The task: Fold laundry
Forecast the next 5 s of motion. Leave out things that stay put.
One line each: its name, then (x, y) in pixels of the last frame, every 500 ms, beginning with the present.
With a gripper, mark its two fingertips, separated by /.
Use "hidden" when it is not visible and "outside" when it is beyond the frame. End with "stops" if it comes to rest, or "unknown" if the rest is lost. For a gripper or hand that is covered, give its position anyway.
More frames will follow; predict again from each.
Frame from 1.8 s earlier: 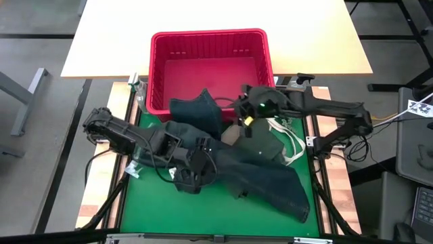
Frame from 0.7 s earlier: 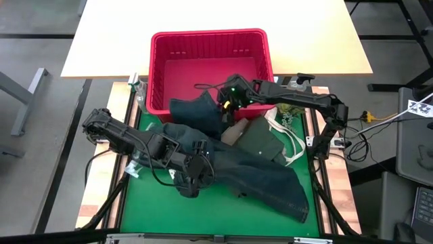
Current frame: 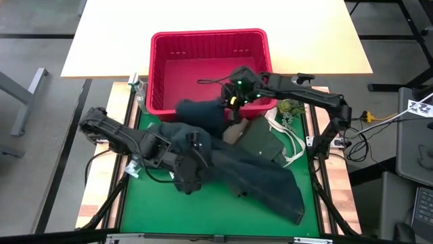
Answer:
dark blue jeans: (222, 157) (214, 148) (212, 139) (210, 131) (211, 130) (212, 133) (214, 135) stops
left gripper: (200, 153)/(199, 157) (183, 130)/(184, 134) (190, 95)/(192, 99) (199, 66)/(202, 70) (203, 58)/(212, 67) (199, 59)/(207, 78) (197, 90)/(194, 114) (209, 136)/(200, 159) (219, 167)/(210, 189) (222, 173)/(216, 195) (222, 171)/(220, 195)
right gripper: (225, 107)/(226, 110) (250, 118)/(251, 121) (263, 145)/(265, 149) (274, 167)/(275, 171) stops

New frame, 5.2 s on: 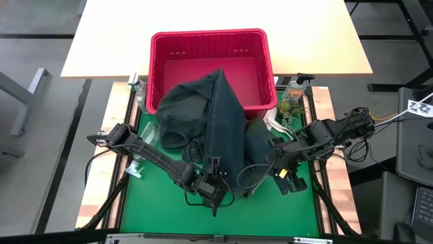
dark blue jeans: (214, 137) (214, 138) (214, 138) (214, 139) (216, 139) (218, 137) (216, 125) (216, 128) (216, 131) stops
left gripper: (223, 171)/(221, 195) (221, 170)/(221, 192) (221, 174)/(221, 188) (225, 175)/(225, 179) (229, 148)/(229, 151) (231, 106)/(231, 110) (223, 50)/(225, 54) (214, 44)/(224, 60) (213, 74)/(217, 95) (208, 125)/(202, 148) (199, 140)/(192, 162)

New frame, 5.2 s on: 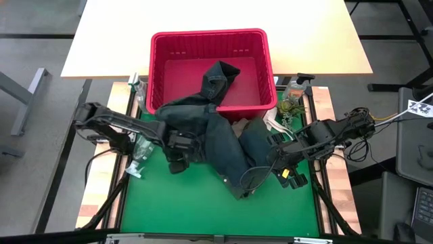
dark blue jeans: (216, 131) (216, 131) (216, 131) (216, 131) (216, 134) (213, 135) (207, 144) (200, 155) (199, 157) (198, 160) (198, 161)
left gripper: (195, 140)/(187, 161) (193, 141)/(187, 160) (191, 148)/(189, 154) (193, 147)/(193, 150) (183, 146)/(182, 150) (165, 153)/(162, 156) (157, 171)/(154, 173) (152, 191)/(148, 193) (150, 197)/(147, 199) (149, 203)/(145, 205) (151, 204)/(142, 208)
right gripper: (273, 162)/(275, 165) (273, 162)/(275, 165) (273, 162)/(275, 165) (272, 154)/(273, 158) (287, 144)/(288, 147) (310, 141)/(312, 144) (316, 151)/(318, 154) (318, 165)/(321, 167) (315, 168)/(318, 170) (313, 170)/(316, 172) (311, 171)/(316, 174)

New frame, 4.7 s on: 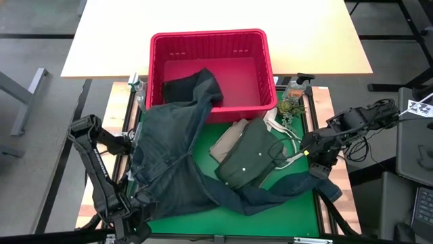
dark blue jeans: (198, 161) (198, 161) (198, 161) (198, 162) (198, 162) (198, 162) (197, 162) (197, 161) (196, 160) (194, 155) (195, 152)
left gripper: (149, 205)/(145, 207) (152, 203)/(141, 209) (158, 201)/(140, 210) (174, 199)/(154, 209) (189, 191)/(171, 205) (203, 190)/(190, 209) (205, 192)/(194, 211) (205, 192)/(194, 211) (204, 192)/(194, 211) (205, 192)/(196, 212) (208, 185)/(202, 206)
right gripper: (312, 171)/(315, 174) (310, 171)/(317, 175) (306, 170)/(319, 176) (298, 168)/(315, 177) (292, 189)/(310, 200) (298, 201)/(315, 213) (297, 200)/(311, 211) (296, 197)/(303, 204) (288, 186)/(291, 189) (277, 162)/(278, 165) (270, 146)/(271, 149)

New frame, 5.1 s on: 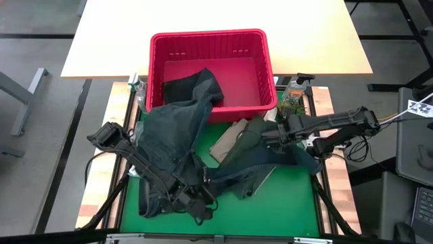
left gripper: (209, 183)/(204, 204) (216, 169)/(217, 190) (220, 161)/(224, 181) (222, 161)/(227, 174) (224, 166)/(225, 169) (225, 165)/(226, 169) (225, 165)/(226, 169) (225, 165)/(226, 169) (225, 165)/(226, 169) (225, 165)/(226, 169) (222, 160)/(224, 169)
right gripper: (269, 143)/(270, 146) (269, 143)/(269, 146) (269, 143)/(269, 146) (269, 141)/(270, 149) (274, 136)/(277, 152) (288, 132)/(291, 151) (286, 142)/(293, 160) (280, 155)/(292, 171) (279, 158)/(291, 173) (279, 161)/(288, 172) (280, 160)/(287, 168)

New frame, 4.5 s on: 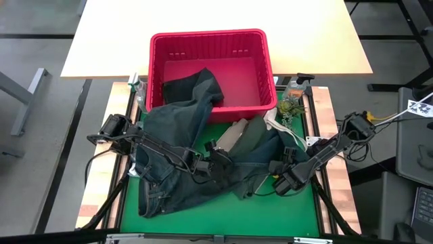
left gripper: (225, 165)/(226, 169) (222, 160)/(224, 169) (218, 154)/(222, 170) (213, 157)/(216, 178) (206, 182)/(201, 203) (204, 190)/(202, 210) (192, 202)/(188, 220) (188, 199)/(179, 219) (173, 190)/(158, 208) (161, 181)/(145, 199) (160, 175)/(147, 191)
right gripper: (279, 161)/(288, 172) (280, 160)/(287, 168) (282, 159)/(285, 164) (290, 151)/(292, 155) (309, 131)/(310, 135) (325, 120)/(326, 123) (323, 139)/(325, 142) (313, 145)/(315, 148) stops

